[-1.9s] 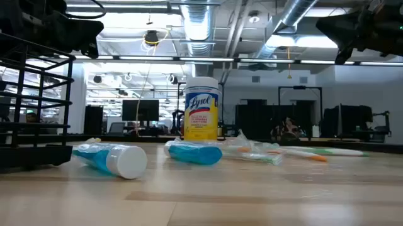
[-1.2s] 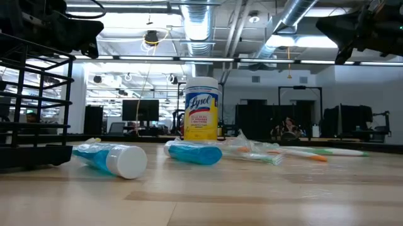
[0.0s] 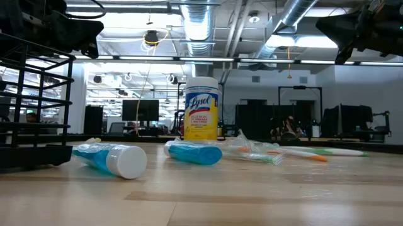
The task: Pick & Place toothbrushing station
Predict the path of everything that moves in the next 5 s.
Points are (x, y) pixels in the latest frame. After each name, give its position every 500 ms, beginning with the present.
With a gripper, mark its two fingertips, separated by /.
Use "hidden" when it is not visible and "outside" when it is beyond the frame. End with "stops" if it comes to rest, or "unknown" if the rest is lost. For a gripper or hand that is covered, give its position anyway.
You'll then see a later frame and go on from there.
robot's left gripper: (103, 27)/(102, 26) (103, 27)/(102, 26) (103, 25)/(102, 25) (106, 26)/(105, 26) (102, 11)/(101, 10) (103, 8)/(102, 8) outside outside (189, 2)/(189, 2) (184, 33)/(180, 27) (212, 62)/(206, 51)
robot's right gripper: (316, 24)/(315, 27) (316, 24)/(315, 27) (316, 24)/(315, 26) (316, 24)/(315, 26) (317, 23)/(315, 26) (322, 10)/(320, 14) outside outside outside outside outside

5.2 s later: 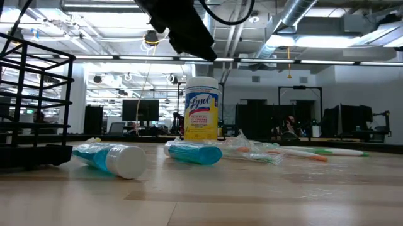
small blue mouthwash bottle: (193, 152) (193, 152) (193, 152) (193, 152) (193, 152) (195, 153) (197, 152) (200, 150) (169, 127) (117, 90) (63, 54)
robot's left gripper: (213, 59)/(209, 47) (185, 104)/(175, 102) (176, 118)/(161, 116) (184, 126)/(170, 125) (180, 146)/(166, 147) (183, 145)/(168, 146) (182, 161)/(167, 162) (183, 157)/(176, 157) (182, 111)/(178, 110) (91, 82)/(87, 78) (42, 45)/(42, 39)

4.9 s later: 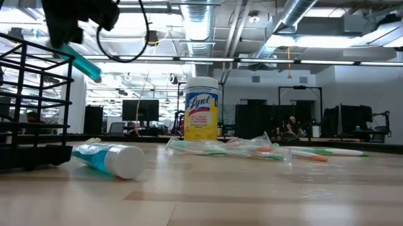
small blue mouthwash bottle: (75, 60) (16, 32) hidden hidden hidden (5, 11) hidden hidden hidden hidden hidden
robot's left gripper: (53, 53)/(52, 48) outside outside outside outside outside outside outside outside outside outside

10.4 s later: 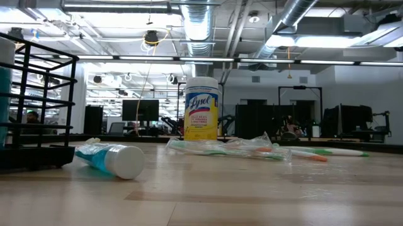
small blue mouthwash bottle: (110, 159) (110, 159) (110, 159) (110, 159) (110, 159) (110, 159) (110, 159) (110, 159) (113, 157) (122, 152) (131, 146)
robot's left gripper: outside (194, 5)/outside (194, 35)/(183, 18) (165, 69)/(141, 50) (148, 94)/(119, 80) (163, 135)/(134, 127) (108, 140)/(75, 133) (141, 139)/(105, 134) (153, 154)/(119, 152) (144, 179)/(111, 178) (145, 179)/(130, 180)
robot's right gripper: outside outside/(313, 0) outside outside outside outside outside stops

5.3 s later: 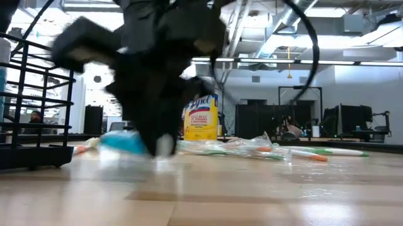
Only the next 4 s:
small blue mouthwash bottle: (136, 143) hidden hidden hidden hidden hidden hidden (6, 4) hidden
robot's left gripper: (169, 152)/(158, 152) (239, 26)/(243, 22) outside outside outside outside outside outside outside

